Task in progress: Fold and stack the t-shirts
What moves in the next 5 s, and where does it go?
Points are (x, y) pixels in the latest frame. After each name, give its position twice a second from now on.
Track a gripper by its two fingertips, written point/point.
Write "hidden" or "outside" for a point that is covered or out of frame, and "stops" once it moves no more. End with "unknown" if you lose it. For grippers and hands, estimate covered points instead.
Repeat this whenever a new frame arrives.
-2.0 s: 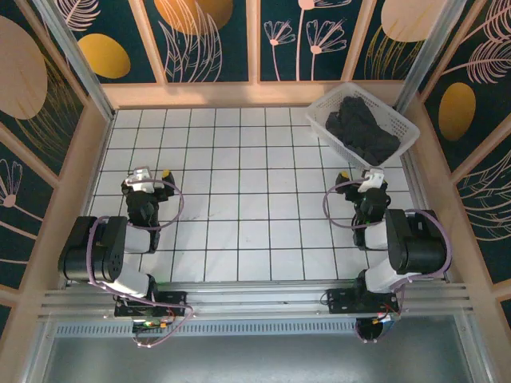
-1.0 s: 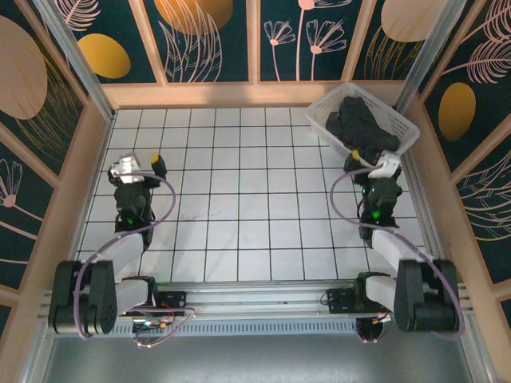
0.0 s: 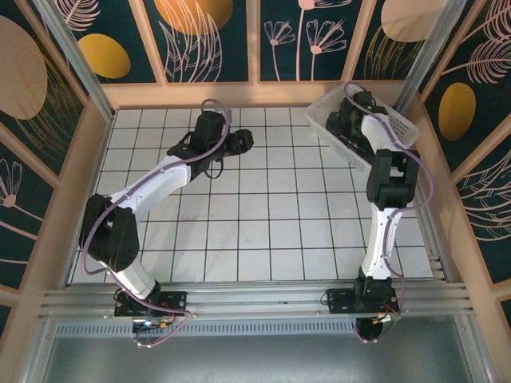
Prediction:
dark grey t-shirt: (362, 131) (361, 129) (357, 97) (258, 128) (222, 168) (222, 168) (222, 168) (216, 172) (215, 172) (220, 176) (226, 180)
robot's left gripper: (232, 140)/(248, 137) (237, 134)/(244, 133) (220, 126)/(227, 124) (168, 132)/(177, 128) (157, 177)/(171, 168) (175, 189)/(189, 178) (177, 174)/(177, 174) (161, 181)/(161, 181) (160, 182)/(160, 182) (149, 186)/(149, 186) (137, 198)/(137, 198)
robot's right gripper: (347, 141)/(360, 149) (366, 117)/(366, 118) (364, 21)/(364, 21) (203, 75)/(215, 76) (252, 149)/(267, 151) (281, 171)/(297, 175) (274, 168)/(286, 172) (262, 161)/(274, 164) (262, 170)/(271, 172) (276, 161)/(276, 161) (304, 138)/(305, 138)

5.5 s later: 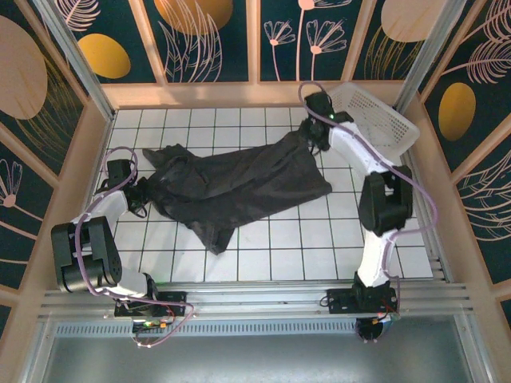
dark grey t-shirt: (232, 184) (232, 184) (231, 184) (232, 162) (230, 132) (228, 145) (212, 167) (209, 172) stops
robot's left gripper: (149, 194)/(149, 194) (153, 192)/(153, 192) (157, 185)/(157, 185) (146, 147)/(146, 147) (97, 107)/(97, 107) (72, 81)/(72, 80) (129, 129)/(135, 112) (150, 206)/(155, 197) (156, 224)/(161, 217) (156, 226)/(159, 221) (155, 225)/(158, 220)
robot's right gripper: (304, 135)/(319, 141) (312, 193)/(326, 198) (315, 184)/(315, 184) (318, 120)/(318, 120) (356, 91)/(356, 91) (372, 54)/(373, 55) (304, 85)/(315, 91) (302, 169)/(310, 172) (298, 184)/(303, 186) (302, 182)/(302, 182) (306, 163)/(307, 163)

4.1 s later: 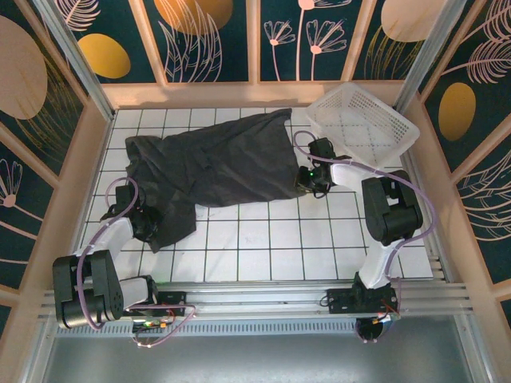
dark grey t-shirt: (209, 172) (208, 170) (207, 169) (207, 171) (208, 172) (208, 172) (209, 172) (216, 171) (229, 176) (229, 174) (231, 167)
white plastic basket: (363, 126) (363, 126) (363, 126) (363, 126) (363, 126) (363, 126) (363, 126) (363, 126) (363, 126) (364, 126) (373, 126)
robot's left gripper: (156, 225)/(161, 218) (156, 227)/(159, 221) (154, 224)/(157, 220) (148, 227)/(151, 222) (139, 231)/(143, 226) (138, 203)/(143, 195) (140, 197)/(145, 188) (135, 204)/(143, 191) (151, 216)/(159, 206) (158, 215)/(158, 214) (171, 191)/(171, 191)
robot's right gripper: (299, 185)/(303, 186) (303, 178)/(304, 178) (307, 165)/(307, 165) (311, 183)/(311, 183) (314, 180)/(323, 184) (305, 190)/(314, 196) (308, 194)/(311, 196) (330, 188)/(331, 188) (335, 188)/(335, 188) (329, 185)/(329, 185) (317, 141)/(317, 141)

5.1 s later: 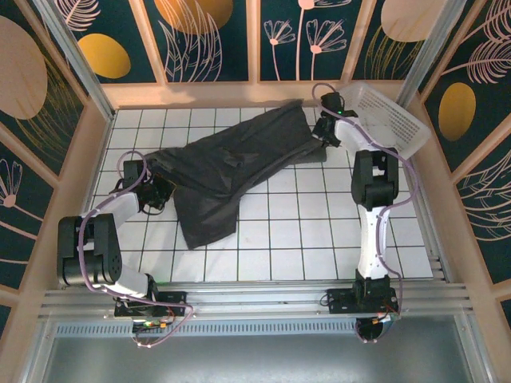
dark grey t-shirt: (231, 166) (225, 128) (216, 113) (220, 137) (225, 153) (226, 162) (227, 170) (226, 172) (226, 172) (223, 176) (223, 176)
robot's left gripper: (173, 188)/(173, 188) (153, 133)/(153, 133) (73, 59)/(73, 59) (87, 49)/(87, 49) (80, 12)/(80, 12) (107, 155)/(108, 146) (150, 213)/(157, 200) (182, 260)/(193, 251) (187, 256)/(187, 256) (167, 249)/(167, 249) (166, 250)/(166, 250)
robot's right gripper: (323, 138)/(323, 138) (317, 108)/(317, 108) (369, 49)/(369, 49) (362, 40)/(362, 40) (352, 26)/(352, 27) (359, 120)/(360, 121) (332, 188)/(344, 199) (312, 184)/(326, 192) (327, 190)/(338, 198) (333, 198)/(343, 205) (331, 196)/(339, 202)

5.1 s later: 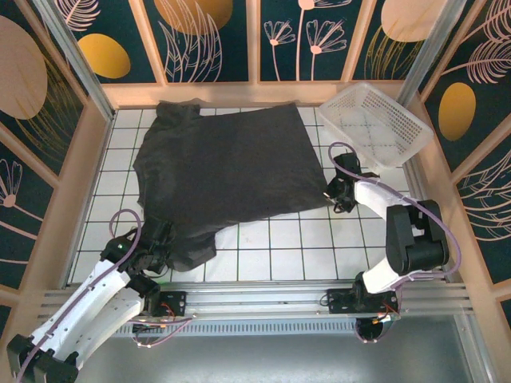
dark grey t-shirt: (223, 176) (223, 176) (225, 177) (227, 173) (227, 164) (228, 159) (228, 156) (228, 155) (228, 154) (228, 153) (229, 164)
robot's left gripper: (166, 250)/(166, 250) (170, 254)/(172, 251) (165, 264)/(173, 254) (185, 266)/(186, 265) (183, 220)/(183, 220) (170, 180)/(170, 180) (167, 172)/(167, 172) (162, 173)/(162, 173) (152, 173)/(164, 163) (160, 199)/(164, 194) (149, 209)/(152, 204)
robot's right gripper: (330, 197)/(338, 202) (334, 204)/(334, 205) (341, 204)/(342, 204) (341, 202)/(341, 202) (338, 188)/(338, 188) (326, 156)/(326, 157) (321, 149)/(321, 149) (318, 145)/(319, 145) (313, 133)/(323, 139) (314, 156)/(318, 159) (314, 174)/(319, 177)

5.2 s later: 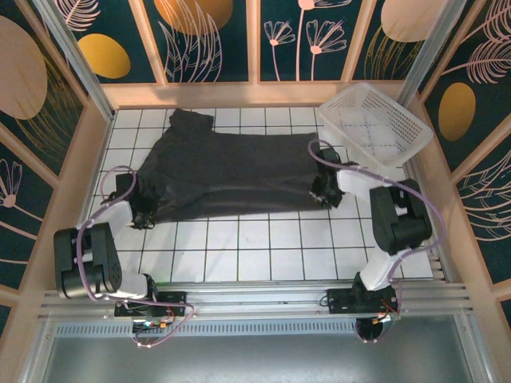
dark grey t-shirt: (230, 172) (232, 185) stops
robot's left gripper: (148, 218)/(151, 212) (142, 211)/(147, 200) (174, 222)/(177, 214) (181, 218)/(181, 218) (186, 173)/(186, 173) (189, 171)/(199, 162) (167, 187)/(177, 172) (174, 173)/(182, 160) (175, 168)/(182, 156) (181, 176)/(186, 169) (192, 180)/(195, 176)
robot's right gripper: (318, 198)/(323, 201) (305, 190)/(315, 195) (255, 177)/(262, 180) (255, 177)/(261, 179) (258, 174)/(262, 176) (258, 175)/(262, 176) (258, 178)/(262, 180) stops

